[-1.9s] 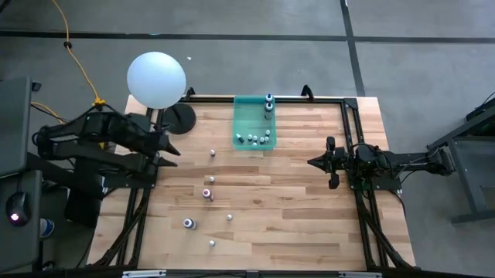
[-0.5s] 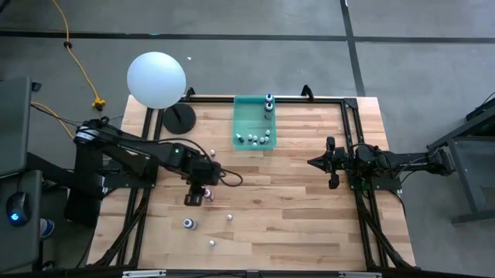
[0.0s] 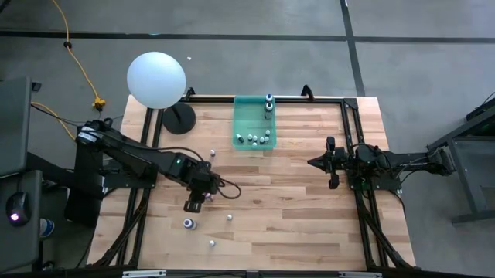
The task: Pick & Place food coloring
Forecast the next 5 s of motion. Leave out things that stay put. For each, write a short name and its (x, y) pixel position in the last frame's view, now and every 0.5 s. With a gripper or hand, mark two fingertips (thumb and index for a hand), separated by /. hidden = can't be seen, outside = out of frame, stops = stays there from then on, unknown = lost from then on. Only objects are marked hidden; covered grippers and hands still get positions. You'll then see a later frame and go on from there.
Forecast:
red food coloring bottle: (208, 195) (208, 195) (208, 195) (208, 195) (207, 194) (219, 172) hidden hidden hidden hidden hidden
human hand: outside outside outside outside outside outside outside outside (268, 274)/(261, 272) (268, 269)/(260, 267) (267, 260)/(259, 259)
robot's left gripper: (209, 189)/(206, 198) (210, 188)/(207, 198) (209, 188)/(207, 197) (210, 190)/(208, 196) (207, 191)/(205, 196) (218, 171)/(218, 177) (236, 137)/(237, 142) (246, 117)/(248, 121) (256, 104)/(259, 107) (259, 100)/(263, 103) (252, 100)/(256, 103)

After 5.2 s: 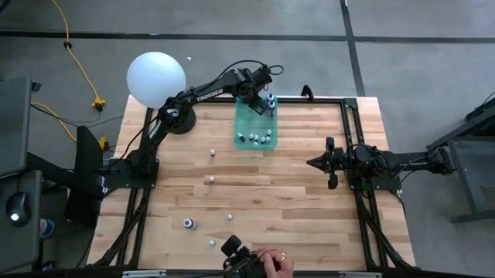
human hand: (266, 256)/(258, 256) (263, 251)/(256, 251) (261, 246)/(254, 247) (259, 245)/(252, 247) (257, 247)/(250, 249) outside outside outside outside outside outside
robot's left gripper: (250, 98)/(254, 102) (246, 96)/(249, 99) (246, 99)/(250, 103) (246, 98)/(252, 104) (247, 86)/(255, 94) (251, 79)/(258, 89) (237, 130)/(238, 143) (198, 166)/(197, 178) (167, 176)/(163, 188) (162, 188)/(156, 200) (170, 206)/(157, 215)

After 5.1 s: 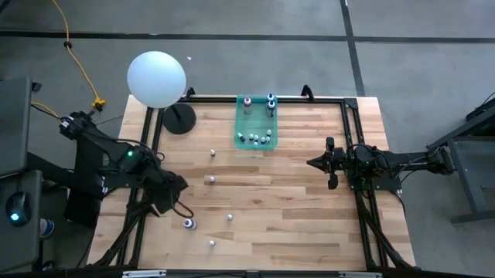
blue food coloring bottle: (190, 224) (190, 224) (190, 224) (190, 224) hidden hidden hidden hidden (195, 223) (202, 220) (216, 207)
robot's left gripper: (174, 208)/(160, 216) (186, 214)/(172, 220) (190, 220)/(177, 224) (194, 224)/(180, 227) (195, 222)/(182, 225) (195, 222)/(182, 225) (191, 224)/(185, 226) (193, 222)/(187, 223) (193, 220)/(187, 223) (201, 215)/(195, 220) (214, 200)/(208, 206)

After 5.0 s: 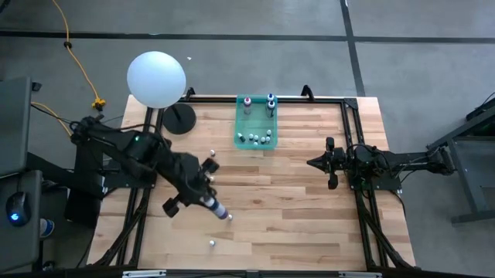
blue food coloring bottle: (216, 207) (231, 170) (247, 134) (259, 104) hidden hidden hidden hidden hidden hidden hidden
human hand: outside outside outside outside outside (272, 276)/(265, 276) (269, 269)/(262, 270) (268, 266)/(261, 268) (269, 265)/(262, 267) (268, 265)/(262, 267) (267, 270)/(261, 271)
robot's left gripper: (214, 200)/(208, 206) (235, 174)/(231, 180) (258, 120)/(258, 126) (251, 94)/(255, 100) (256, 103)/(259, 107) (257, 106)/(260, 110) (257, 103)/(260, 106) (255, 103)/(258, 108) (256, 104)/(259, 109) (258, 106)/(260, 112) (258, 98)/(260, 105)

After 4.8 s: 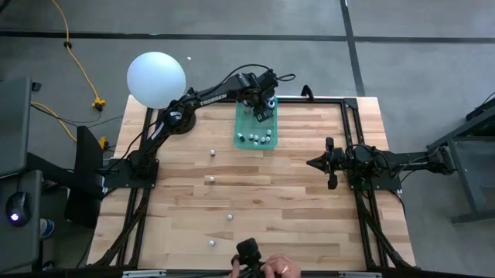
human hand: (267, 266)/(261, 268) (268, 276)/(261, 276) outside outside outside outside outside outside outside outside outside
robot's left gripper: (259, 101)/(262, 107) (258, 91)/(261, 98) (244, 104)/(246, 112) (226, 144)/(227, 153) (220, 159)/(221, 166) (212, 146)/(216, 153) (211, 147)/(215, 152) (212, 149)/(216, 155) (212, 150)/(215, 155) (213, 151)/(214, 152) (216, 149)/(217, 151)

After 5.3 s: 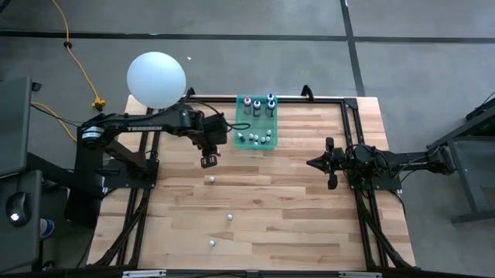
small white-capped bottle: (217, 154) (223, 144) hidden hidden hidden hidden hidden hidden hidden hidden hidden
robot's left gripper: (217, 150)/(217, 152) (222, 142)/(222, 144) (238, 128)/(239, 130) (253, 122)/(254, 124) (258, 123)/(259, 124) (261, 123)/(262, 124) (262, 128)/(262, 130) (263, 131)/(264, 133) (262, 129)/(264, 134) (263, 125)/(265, 131) (258, 122)/(260, 129)

